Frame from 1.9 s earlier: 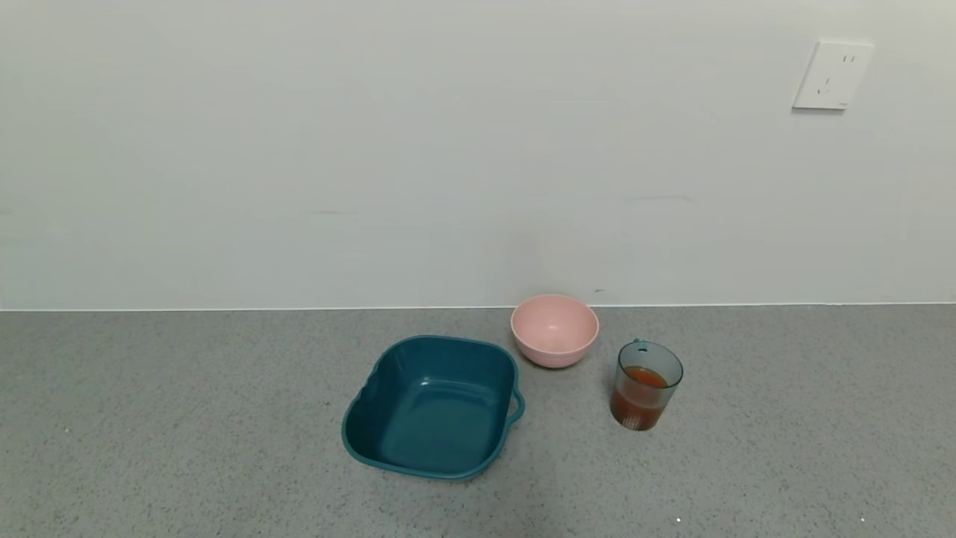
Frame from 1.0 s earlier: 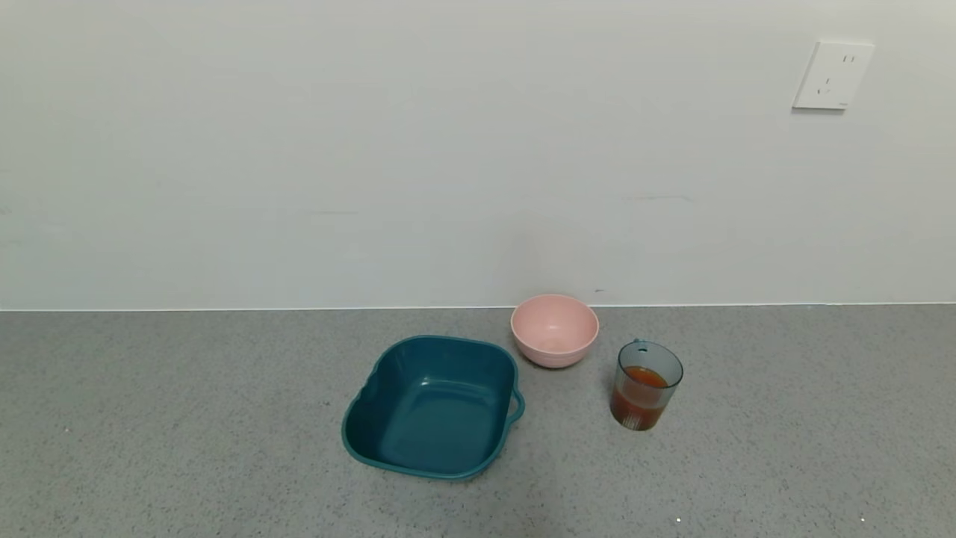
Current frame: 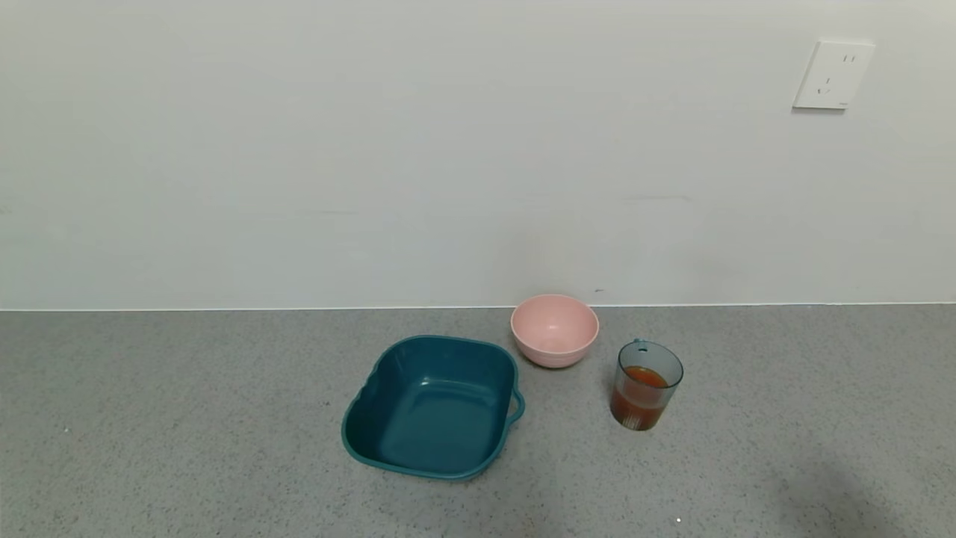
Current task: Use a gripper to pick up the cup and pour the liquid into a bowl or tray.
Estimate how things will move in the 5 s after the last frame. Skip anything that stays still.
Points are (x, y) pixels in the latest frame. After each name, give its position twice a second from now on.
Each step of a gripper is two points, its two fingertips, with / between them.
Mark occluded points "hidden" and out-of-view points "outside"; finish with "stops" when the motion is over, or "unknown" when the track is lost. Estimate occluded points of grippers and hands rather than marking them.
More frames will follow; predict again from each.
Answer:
robot's right gripper: outside (820, 451)/(893, 418) (735, 458)/(799, 428) (688, 452)/(748, 425) (659, 438)/(716, 414) (644, 430)/(700, 409) (630, 436)/(684, 414) (625, 425)/(680, 403) (621, 410)/(675, 391) (615, 403)/(669, 384) (614, 397)/(668, 379)

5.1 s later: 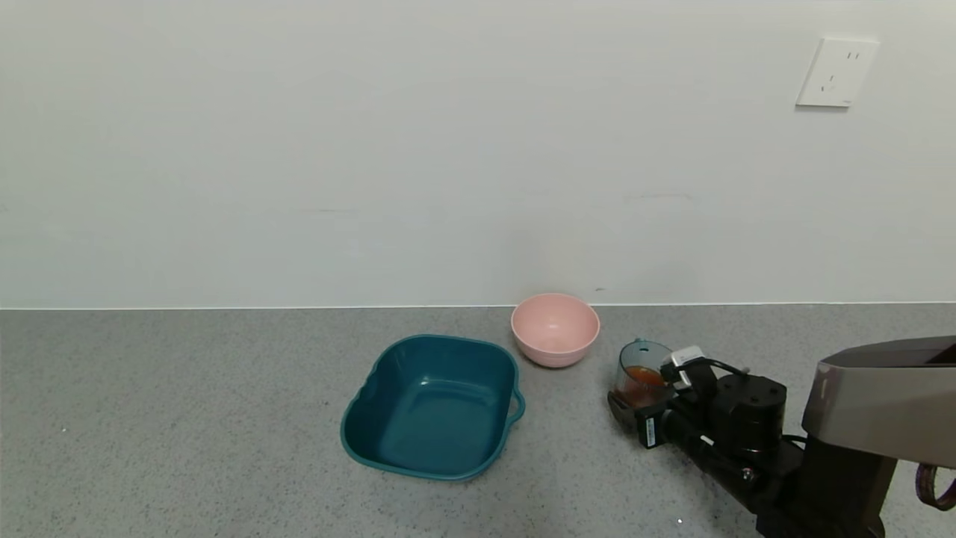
translucent blue cup: (645, 384) (644, 381) (645, 379) (645, 378) (648, 376) (649, 365) (640, 339) (614, 308) (587, 285) (562, 278) (532, 281)
robot's right gripper: (614, 395)/(667, 378) (613, 390)/(665, 373) (617, 388)/(660, 375) (618, 387)/(660, 375) (619, 386)/(661, 373) (621, 376)/(664, 363) (618, 353)/(661, 337) (585, 324)/(630, 302) (571, 317)/(615, 288) (553, 302)/(594, 266) (524, 312)/(561, 271)

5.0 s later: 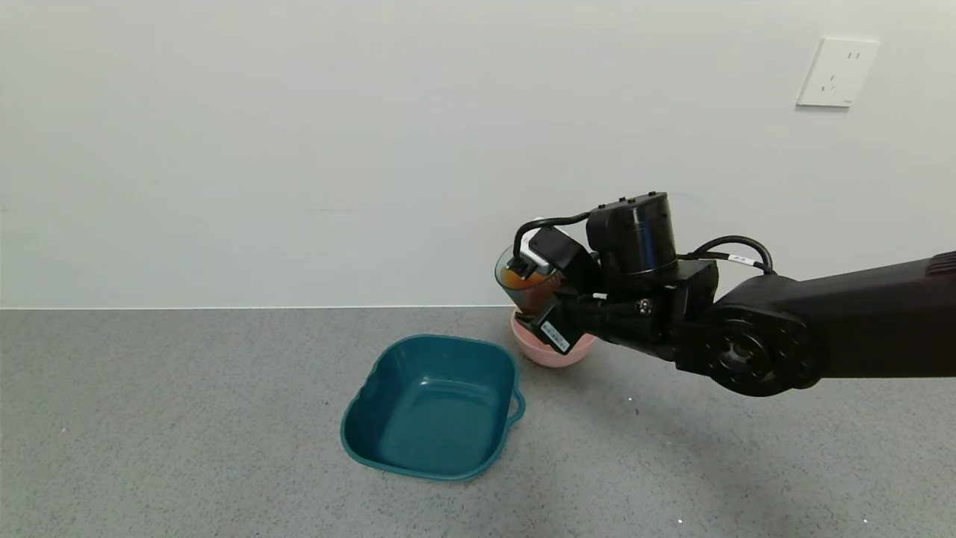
translucent blue cup: (532, 281) (511, 302) (498, 313) (494, 320) (492, 327) (491, 331) (488, 332) (484, 331) stops
robot's right gripper: (524, 312)/(561, 271) (511, 332)/(542, 285) (503, 342)/(527, 292) (506, 345)/(522, 293) (512, 351)/(521, 299) (521, 347)/(524, 295) (522, 346)/(519, 294) (519, 342)/(510, 292) (513, 332)/(496, 284) (519, 327)/(496, 282) (519, 324)/(492, 280)

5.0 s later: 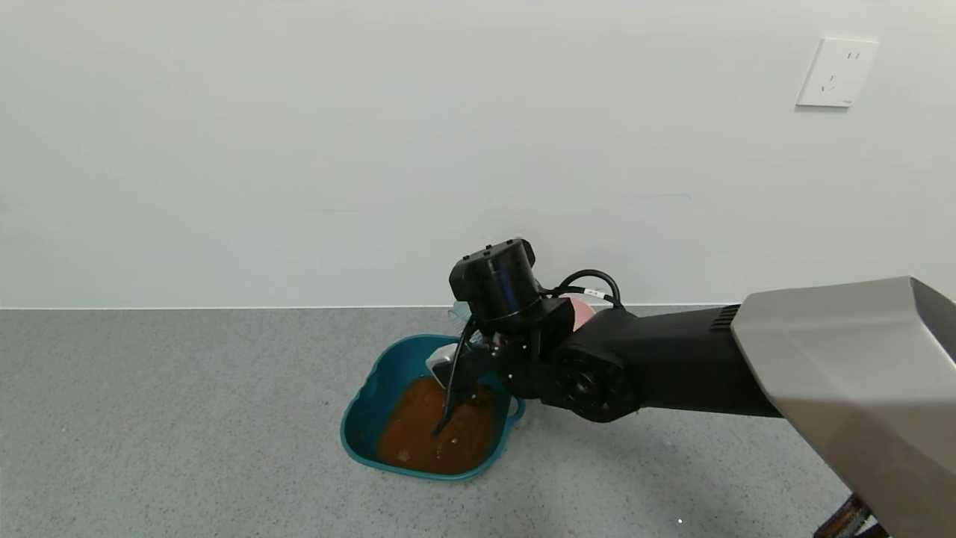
translucent blue cup: (480, 332) (476, 335) (476, 335) (476, 335) (479, 339) (502, 338) (560, 338) (609, 332) (649, 335) (689, 339) (684, 344)
robot's right gripper: (519, 324)/(492, 280) (518, 323)/(488, 280) (517, 323)/(488, 280) (516, 322)/(487, 279) (509, 331)/(495, 280) (523, 345)/(542, 290) (553, 359)/(606, 323) (579, 350)/(643, 341) (626, 352)/(688, 352) (660, 349)/(716, 353) (660, 345)/(709, 346)

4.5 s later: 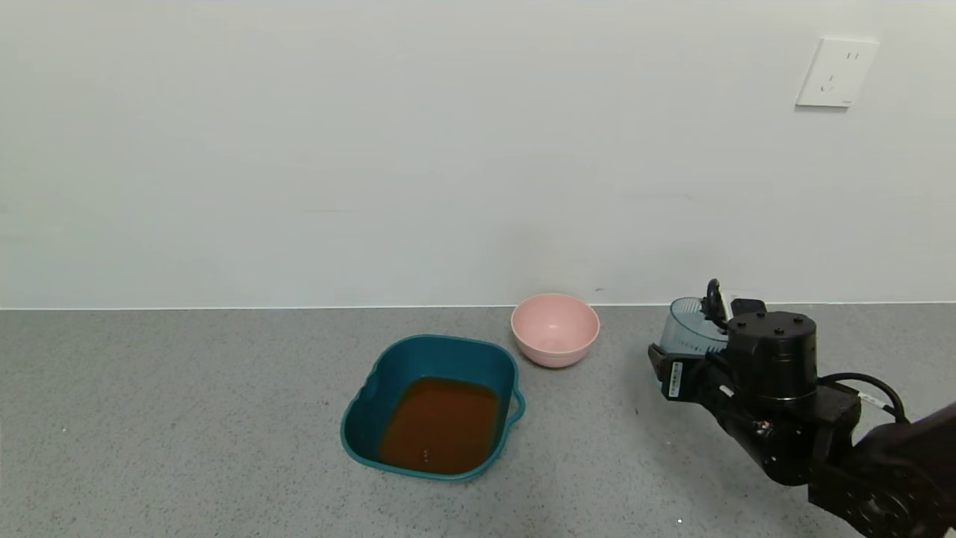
translucent blue cup: (692, 339) (684, 345) (676, 350) (673, 355) stops
robot's right gripper: (660, 348)/(716, 352) (659, 346)/(708, 347) (650, 356)/(697, 356) (649, 361)/(695, 361) (644, 362)/(697, 362) (643, 360)/(700, 360) (658, 369)/(722, 365) (721, 374)/(803, 363) (906, 414)/outside outside outside

